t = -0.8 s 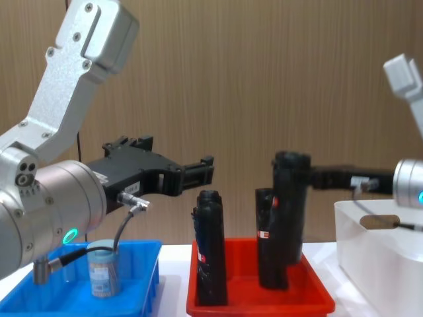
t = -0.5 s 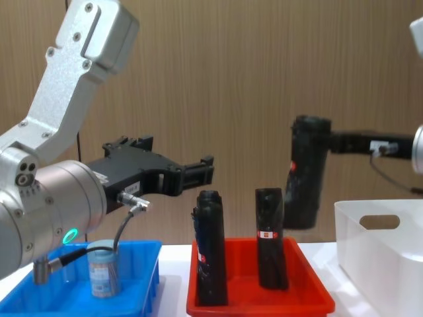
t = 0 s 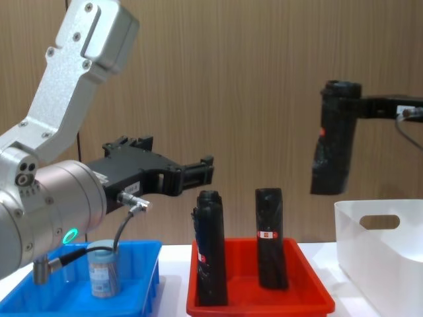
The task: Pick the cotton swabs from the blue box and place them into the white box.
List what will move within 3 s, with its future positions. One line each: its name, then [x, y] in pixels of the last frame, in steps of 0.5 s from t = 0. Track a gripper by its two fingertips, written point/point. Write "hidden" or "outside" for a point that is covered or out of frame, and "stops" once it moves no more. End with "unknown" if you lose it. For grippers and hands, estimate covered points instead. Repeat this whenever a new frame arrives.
black garbage bag roll: [336, 137] [374, 133] [392, 182] [410, 231] [413, 265] stops
right gripper: [340, 107]/[334, 106] [375, 104]/[368, 104] [393, 127]/[393, 128] [410, 151]/[418, 153] [412, 156]/[422, 158] stops

